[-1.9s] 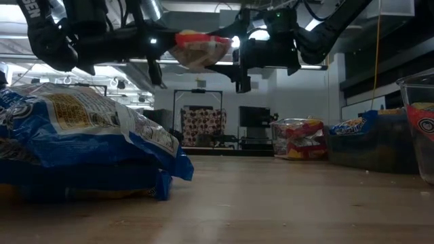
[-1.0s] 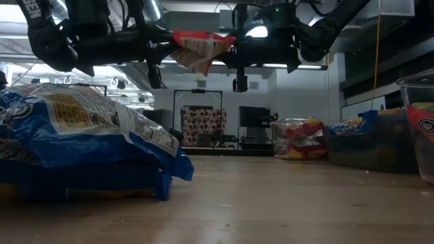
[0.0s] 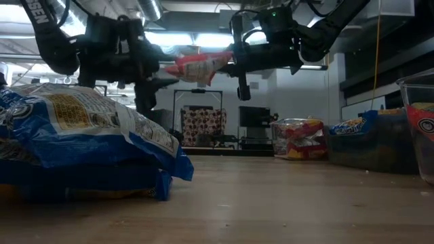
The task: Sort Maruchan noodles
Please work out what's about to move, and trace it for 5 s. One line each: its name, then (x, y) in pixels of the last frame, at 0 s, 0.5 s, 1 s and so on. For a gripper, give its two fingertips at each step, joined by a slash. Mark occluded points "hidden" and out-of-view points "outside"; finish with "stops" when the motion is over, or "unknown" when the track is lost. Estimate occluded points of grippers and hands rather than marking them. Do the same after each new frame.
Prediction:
red ramen packet: (199, 66) (245, 63) (342, 38) (420, 51) hidden hidden hidden hidden hidden hidden hidden
robot's left gripper: (178, 80)/(176, 61) (173, 93)/(173, 75) (173, 94)/(173, 76) (174, 97)/(175, 80) (175, 99)/(176, 82) (175, 99)/(176, 82) (175, 99)/(176, 82) (176, 98)/(176, 81) (175, 92)/(174, 73) (145, 25)/(138, 0) (93, 70)/(102, 47)
robot's right gripper: (201, 63)/(201, 64) (237, 57)/(237, 58) (343, 26)/(344, 27) outside outside outside outside outside outside outside/(423, 5) (351, 48)/(358, 54)

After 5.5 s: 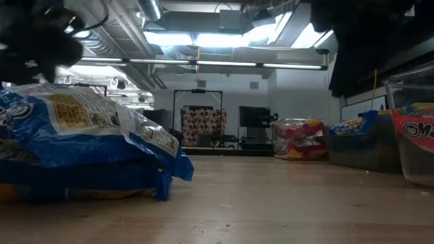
red ramen packet: hidden hidden hidden hidden (122, 119) (151, 104) (163, 94) (171, 76) (181, 64) (184, 63) (217, 51)
robot's left gripper: (33, 100)/(50, 88) (13, 106)/(36, 96) outside/(21, 111) (39, 151)/(64, 134) (103, 123)/(104, 123) (149, 84)/(149, 83) (161, 67)/(161, 67) (169, 46)/(169, 46) (174, 33)/(174, 33) (173, 33)/(174, 26) (158, 17)/(158, 5)
robot's right gripper: (333, 91)/(336, 96) (325, 104)/(330, 114) (321, 102)/(326, 112) (317, 100)/(323, 110) (287, 93)/(298, 103) (236, 35)/(237, 43) (198, 23)/(205, 37) (168, 66)/(183, 63) (169, 69)/(181, 70) (178, 74)/(180, 74) (200, 67)/(201, 67)

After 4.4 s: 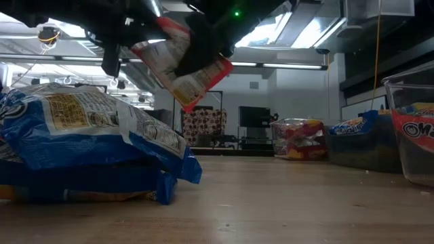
red ramen packet: (182, 64) (195, 56) (306, 33) (417, 10) (426, 47) (427, 80) (427, 104) stops
robot's left gripper: (174, 35)/(175, 32) (161, 21)/(163, 9) (152, 22)/(154, 11) (151, 28)/(153, 17) (150, 34)/(152, 23) (149, 38)/(152, 26) (148, 39)/(151, 28) (148, 35)/(150, 23) (103, 40)/(103, 21) (58, 62)/(56, 34) (32, 118)/(36, 77)
robot's right gripper: (178, 74)/(180, 73) (191, 68)/(192, 68) (305, 34)/(303, 36) outside outside outside outside outside outside outside outside

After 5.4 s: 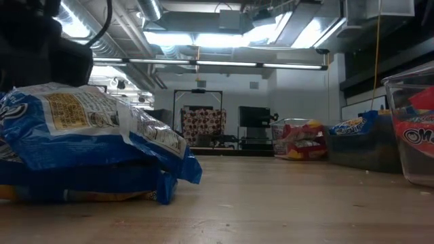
blue and yellow ramen packet: (89, 131) (108, 129) (143, 117) (198, 97) (216, 90) (214, 86) (220, 83) (214, 84) (218, 92) (237, 126) (267, 142)
blue and yellow ramen packet: (78, 174) (88, 172) (92, 171) stops
robot's left gripper: (29, 142)/(42, 94) (42, 149)/(65, 112) (104, 75)/(104, 74) (189, 59)/(189, 59) (204, 61)/(204, 61) (210, 55)/(210, 55) (213, 50)/(213, 50) (213, 51)/(213, 51) (213, 54)/(213, 54) (213, 51)/(213, 47) (209, 48)/(209, 44)
robot's right gripper: outside outside/(419, 21) (375, 26)/(358, 31) (281, 36)/(284, 36) (219, 26)/(224, 34) (209, 64)/(217, 63) (217, 66)/(227, 60) (214, 79)/(220, 79) (216, 80)/(217, 80) (237, 96)/(237, 96) (257, 63)/(257, 63)

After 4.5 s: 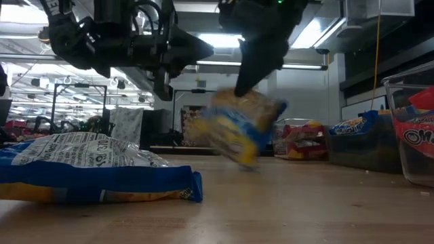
blue and yellow ramen packet: (237, 126) (267, 142) (285, 151) (283, 152) (282, 155) (270, 145) (313, 89) (334, 71) (346, 90) (346, 102) (346, 106)
robot's left gripper: (213, 51)/(213, 47) (209, 48)/(209, 44) (207, 51)/(207, 46) (207, 59)/(208, 54) (208, 63)/(208, 58) (208, 63)/(208, 58) (207, 63)/(208, 58) (209, 70)/(209, 65) (208, 78)/(209, 74) (208, 82)/(209, 77) (208, 83)/(209, 78)
robot's right gripper: (237, 96)/(237, 96) (257, 63)/(257, 63) (300, 100)/(315, 110) (276, 132)/(304, 151) (275, 159)/(292, 169) (264, 143)/(267, 144) (310, 80)/(310, 80) (332, 71)/(332, 71) (341, 83)/(341, 83) (342, 99)/(342, 99) (341, 103)/(345, 104)

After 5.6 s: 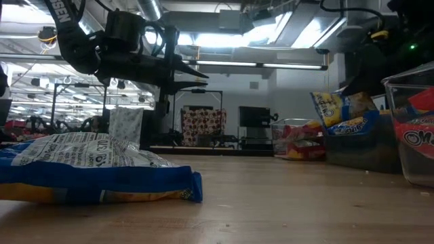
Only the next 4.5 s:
robot's left gripper: (208, 83)/(209, 78) (206, 90)/(207, 86) (206, 92)/(207, 87) (205, 94)/(206, 89) (205, 96)/(206, 91) (202, 69)/(202, 65) (130, 21)/(130, 21) (79, 89)/(79, 88) (52, 115)/(39, 89) (78, 167)/(67, 145)
robot's right gripper: (342, 95)/(348, 98) (356, 110)/(357, 110) (359, 102)/(360, 103) (375, 124)/(376, 124) (377, 103)/(381, 104) (329, 44)/(332, 52) (317, 82)/(317, 89) (310, 78)/(307, 90) (298, 70)/(297, 83) (295, 72)/(295, 84)

